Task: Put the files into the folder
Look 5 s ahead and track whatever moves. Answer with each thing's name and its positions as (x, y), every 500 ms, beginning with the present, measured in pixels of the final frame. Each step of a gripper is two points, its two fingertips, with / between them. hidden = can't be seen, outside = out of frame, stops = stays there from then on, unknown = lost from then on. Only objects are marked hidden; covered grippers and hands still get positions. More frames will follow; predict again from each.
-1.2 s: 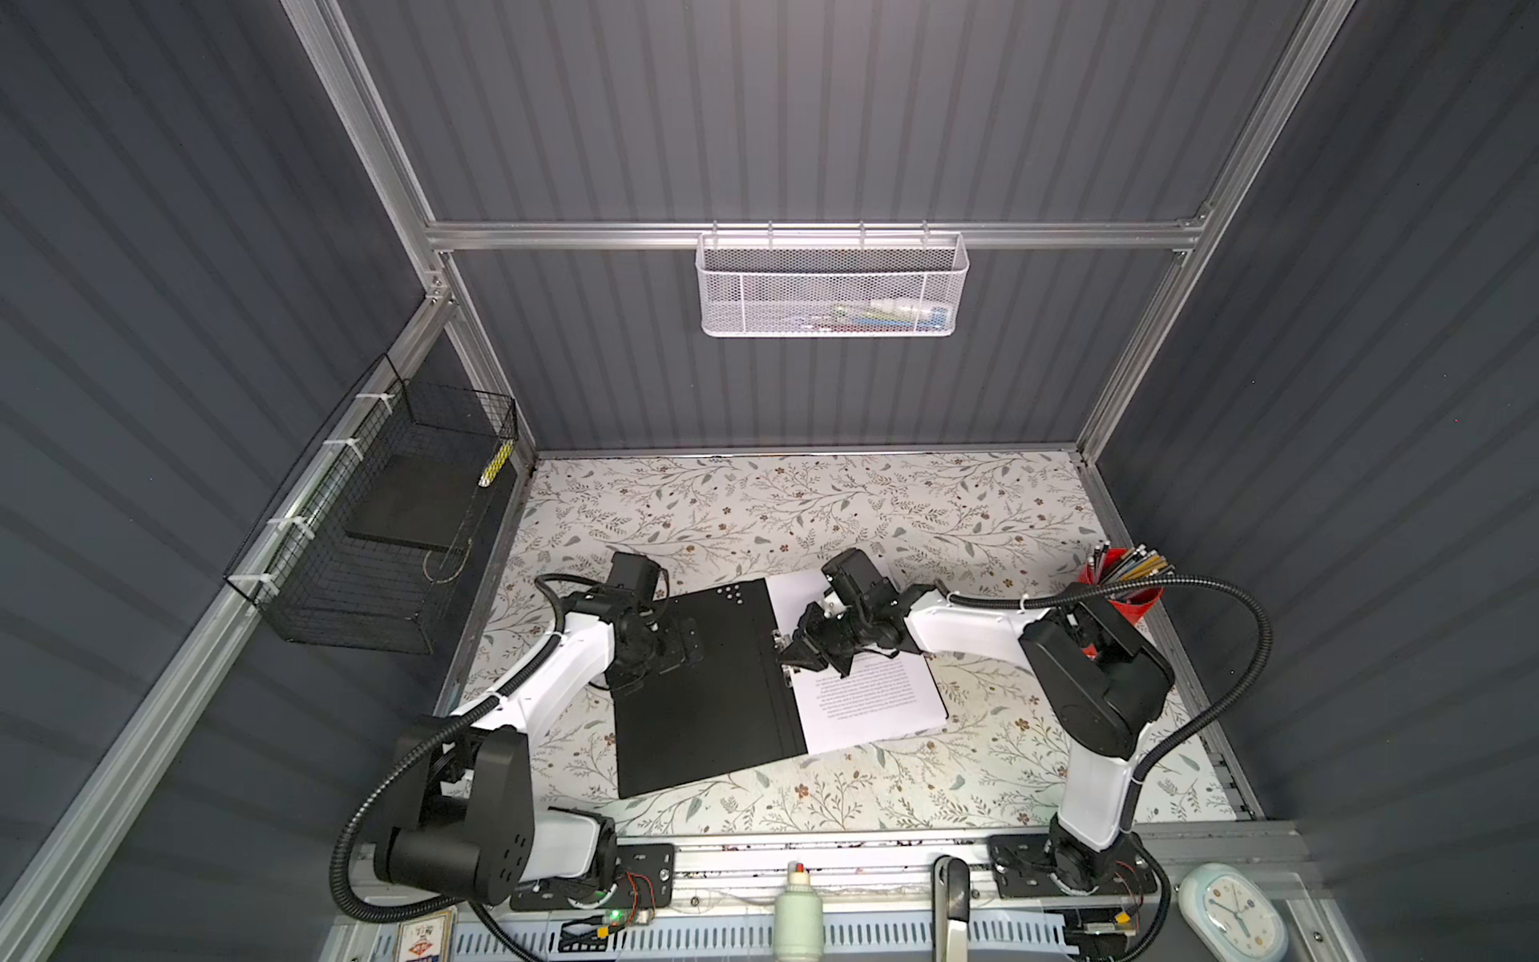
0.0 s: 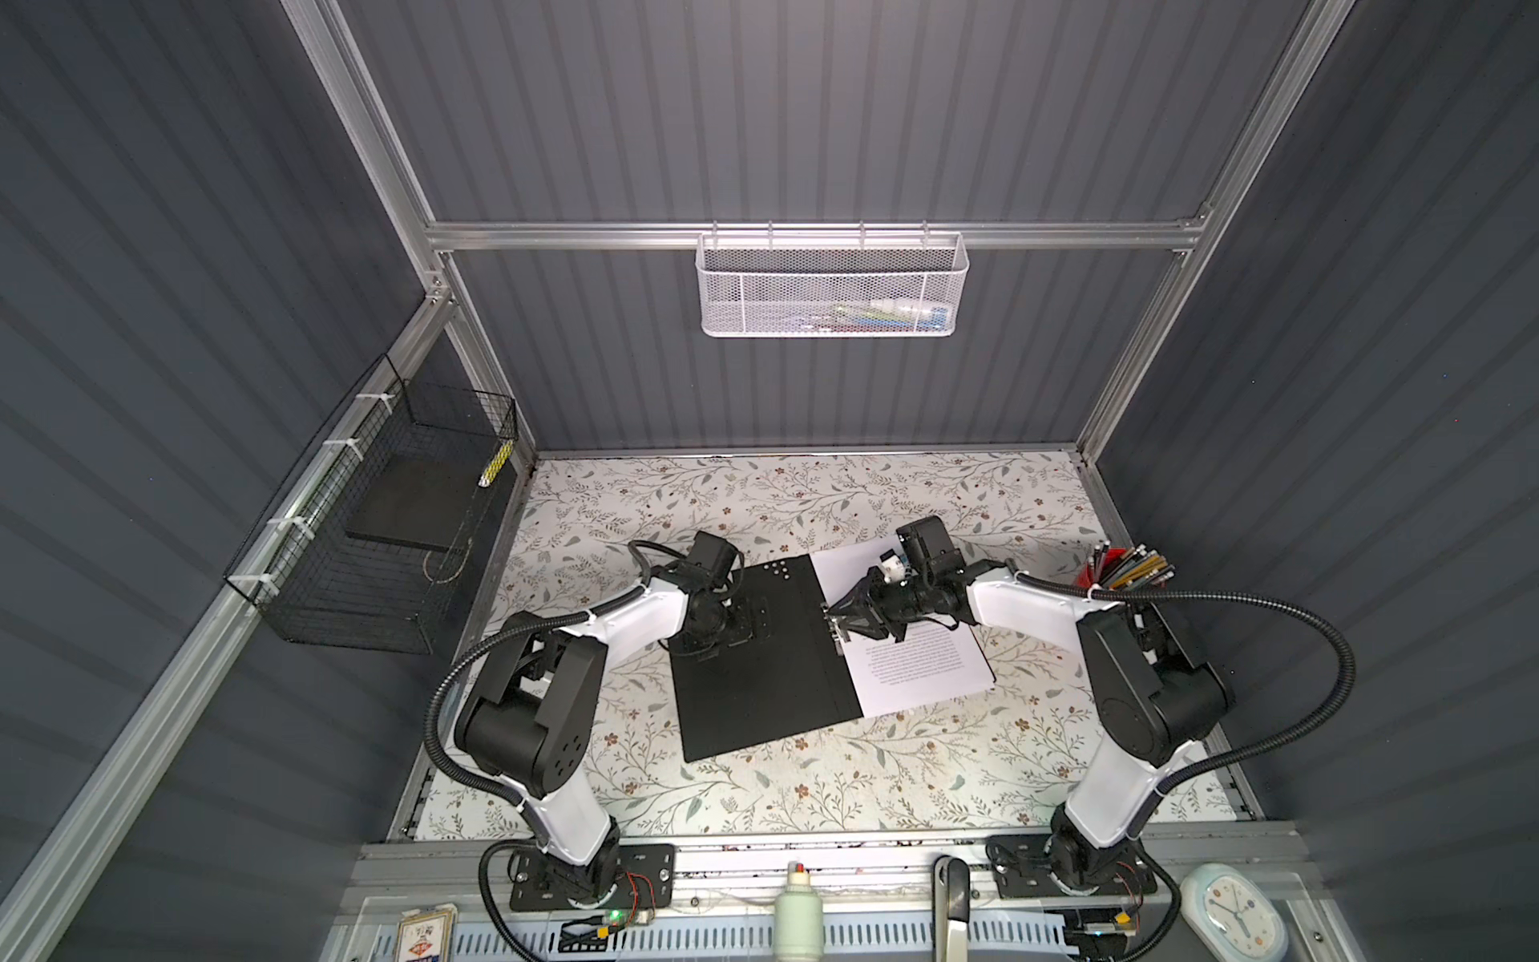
robot's left gripper: (718, 650)/(770, 634) (717, 651)/(769, 634) (718, 651)/(769, 634) (718, 651)/(769, 634) (717, 651)/(769, 635) (713, 651)/(766, 634) (710, 655)/(763, 636) (710, 655)/(762, 636) (708, 649)/(760, 630) (705, 642)/(758, 624) (669, 631)/(726, 615)
robot's right gripper: (829, 612)/(839, 624) (833, 612)/(841, 623) (834, 619)/(839, 627) (833, 618)/(836, 623) (831, 619)/(834, 623) (834, 633)/(835, 634) (844, 652)/(845, 653) (842, 661)/(843, 661) (836, 658)/(837, 659) (819, 656)/(830, 666) (840, 616)/(874, 638)

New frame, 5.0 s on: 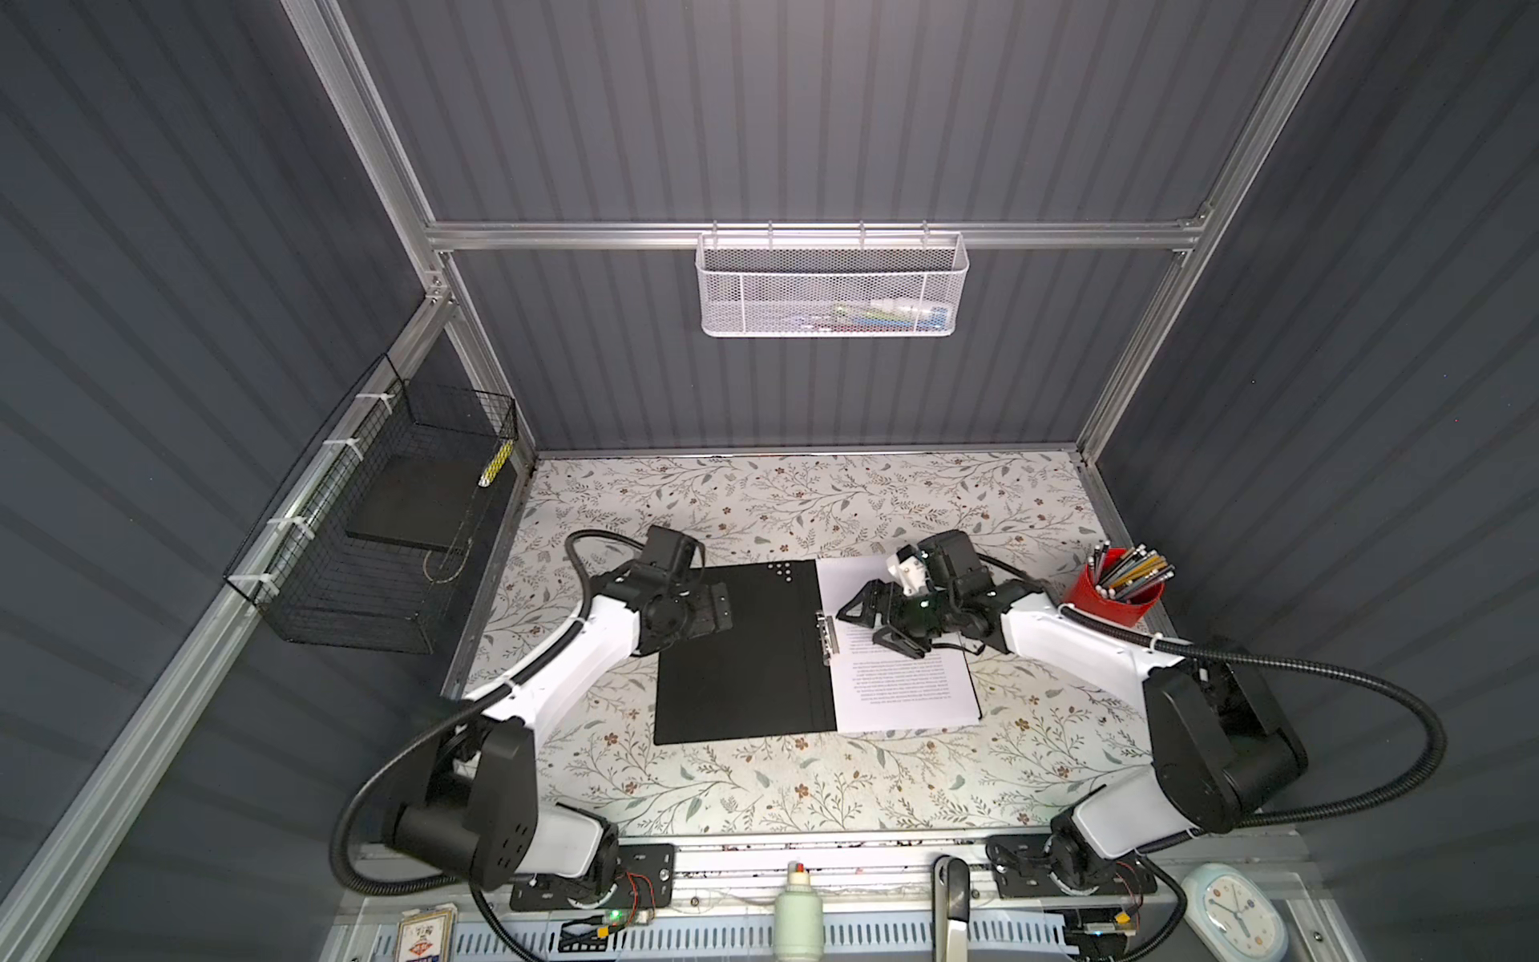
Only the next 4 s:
red folder with black inside: (818, 647) (818, 647) (812, 644) (803, 633) (821, 614) (831, 622) stops
white printed paper sheets: (897, 642) (897, 642) (889, 635) (880, 628) (844, 630) hidden hidden hidden hidden
robot's left gripper: (669, 631)/(726, 615) (630, 685)/(684, 659) (653, 656)/(702, 630) (649, 632)/(698, 604) (776, 581)/(825, 575) (827, 600)/(875, 592) (594, 586)/(655, 568) (559, 621)/(616, 601) (577, 591)/(634, 578)
robot's right gripper: (840, 616)/(873, 638) (928, 621)/(974, 651) (915, 608)/(952, 639) (908, 595)/(943, 625) (871, 601)/(903, 634) (972, 551)/(1011, 591) (1017, 562)/(1076, 586) (1017, 583)/(1074, 598) (1008, 571)/(1064, 581)

